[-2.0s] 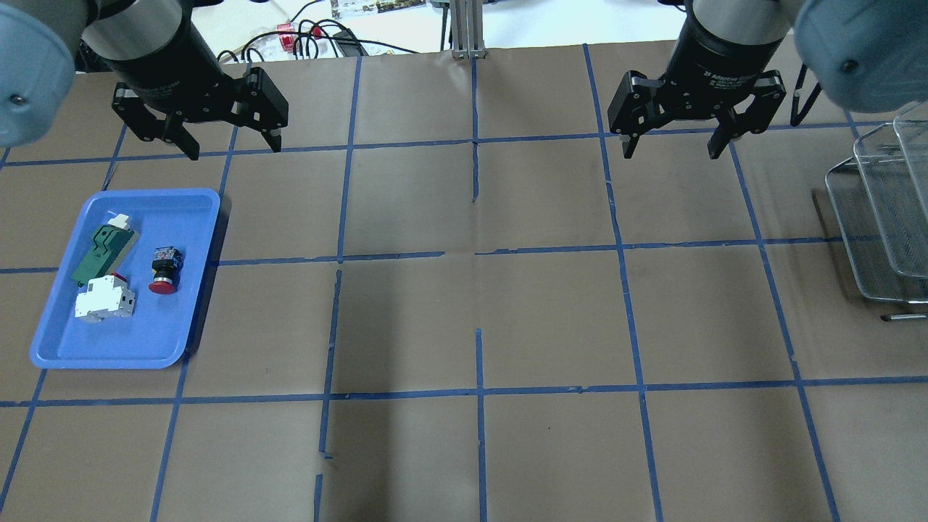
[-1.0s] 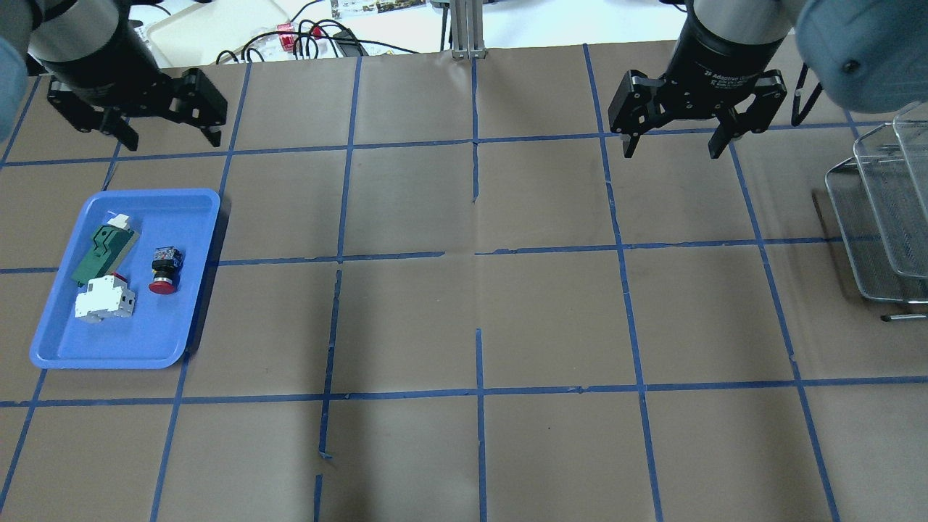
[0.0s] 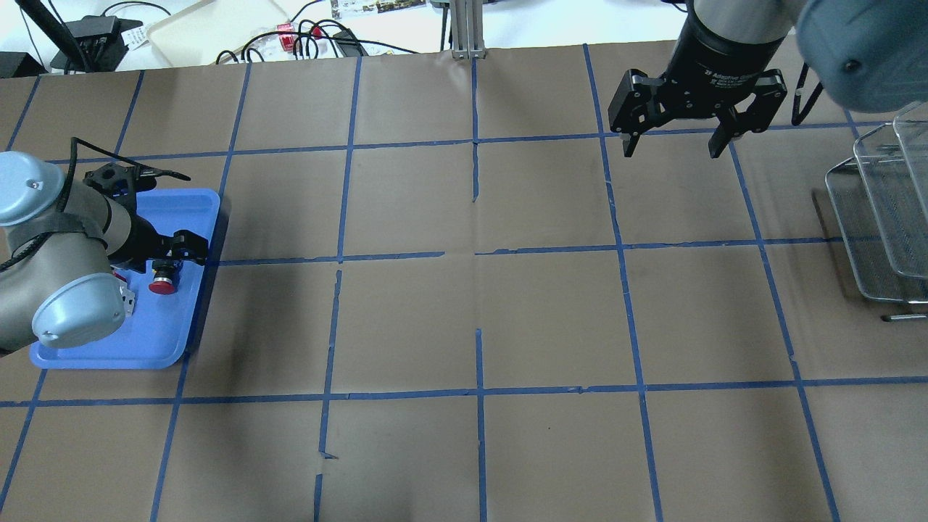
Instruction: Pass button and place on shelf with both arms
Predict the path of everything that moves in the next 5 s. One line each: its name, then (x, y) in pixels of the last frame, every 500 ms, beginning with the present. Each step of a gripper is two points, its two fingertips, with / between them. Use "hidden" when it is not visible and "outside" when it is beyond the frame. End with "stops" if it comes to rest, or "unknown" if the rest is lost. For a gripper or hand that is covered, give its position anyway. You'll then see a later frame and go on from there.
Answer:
red and black push button: (165, 270) (165, 270) (165, 270) (165, 270) (165, 270) (164, 264) (160, 246) (156, 229) (186, 202) (233, 187) (308, 181)
robot's left gripper: (146, 265)/(201, 257) (132, 267)/(185, 261) (132, 275)/(183, 269) (141, 287)/(190, 283) (147, 286)/(190, 282) (156, 286)/(185, 283) (156, 283)/(178, 281) (146, 253)/(169, 252) (176, 196)/(197, 201) (216, 192)/(231, 207) (281, 190)/(290, 209)
robot's right gripper: (631, 150)/(711, 150) (631, 150)/(710, 151) (631, 150)/(710, 151) (630, 151)/(709, 152) (624, 153)/(702, 153) (623, 152)/(702, 153) (624, 151)/(702, 152) (622, 150)/(700, 151) (621, 144)/(699, 146) (626, 122)/(707, 121) (618, 135)/(695, 119)

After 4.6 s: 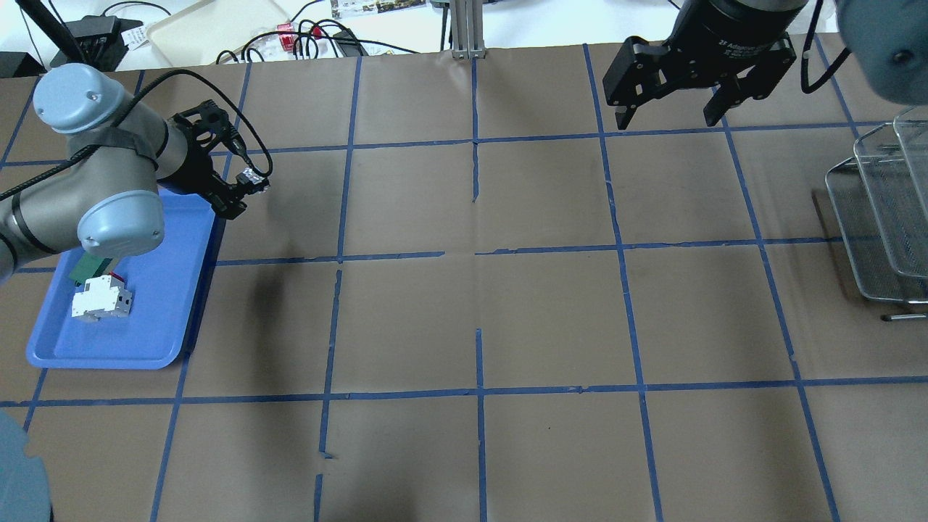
red and black push button: (246, 183) (332, 180) (417, 178) (497, 175) (521, 173) (523, 173) (523, 173) (523, 172) stops
robot's left gripper: (231, 192)/(244, 208) (307, 190)/(315, 209) (412, 190)/(419, 211) (484, 182)/(491, 205) (503, 180)/(510, 205) stops
robot's right gripper: (623, 123)/(705, 118) (611, 139)/(683, 117) (601, 149)/(653, 109) (589, 168)/(622, 123) (584, 183)/(599, 130) (577, 204)/(577, 147) (556, 202)/(557, 145) (536, 191)/(540, 134) (526, 190)/(531, 137) (518, 187)/(523, 144) (524, 185)/(527, 156)

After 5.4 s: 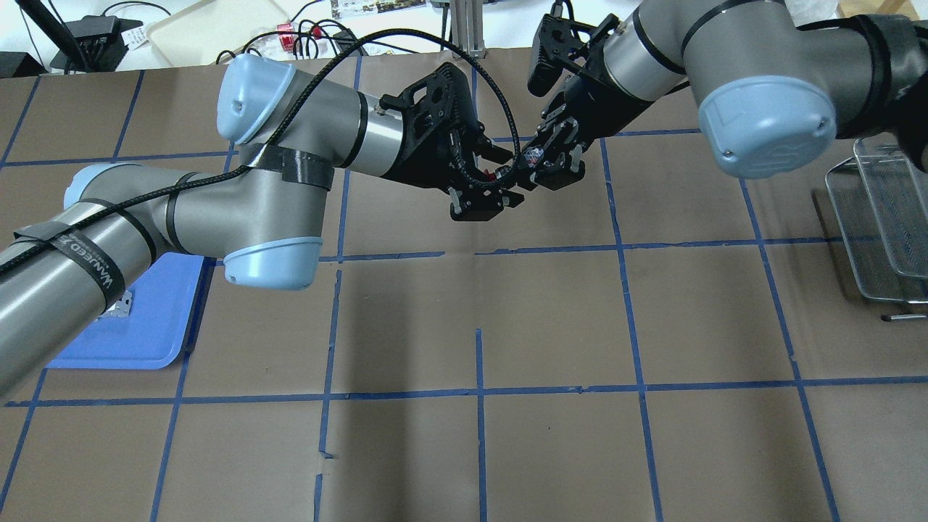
red and black push button: (521, 165) (529, 165) (598, 157) (726, 144) (871, 148) hidden hidden hidden hidden hidden hidden
robot's left gripper: (511, 162)/(520, 197) (501, 137)/(517, 195) (421, 129)/(446, 178) (319, 113)/(355, 154) (254, 92)/(297, 131) (228, 130)/(286, 140) (179, 143)/(241, 128) (171, 127)/(238, 111) (201, 131)/(273, 120) stops
robot's right gripper: (525, 185)/(528, 157) (530, 184)/(533, 156) (595, 170)/(598, 142) (734, 151)/(735, 122) outside/(927, 127) outside outside outside (862, 116)/(889, 59) (632, 147)/(699, 112) (618, 146)/(694, 126)

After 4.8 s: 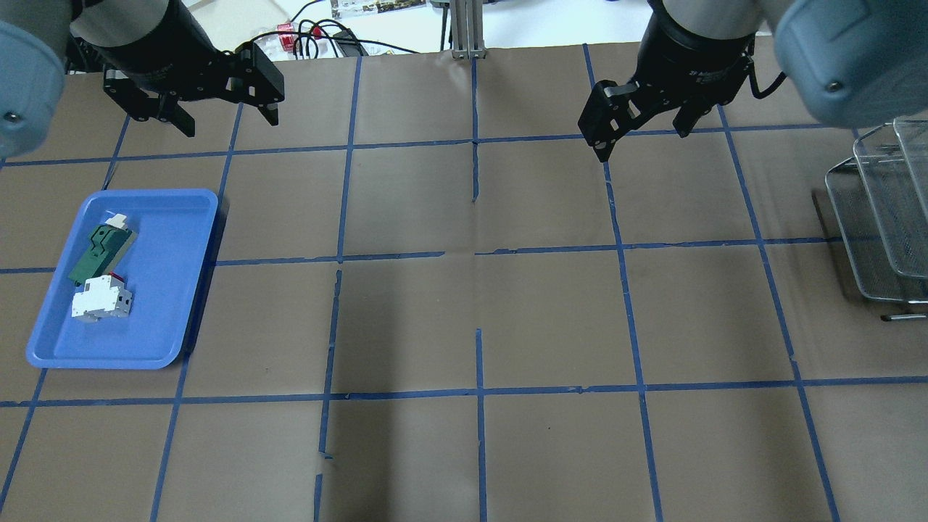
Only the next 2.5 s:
robot's left gripper: (197, 130)/(273, 119) (197, 135)/(273, 124) (208, 146)/(283, 134) (216, 148)/(289, 135) (218, 166)/(291, 154) (216, 171)/(289, 157)
robot's right gripper: (604, 154)/(677, 131) (622, 139)/(698, 121) (628, 135)/(704, 123) (636, 143)/(714, 131) stops

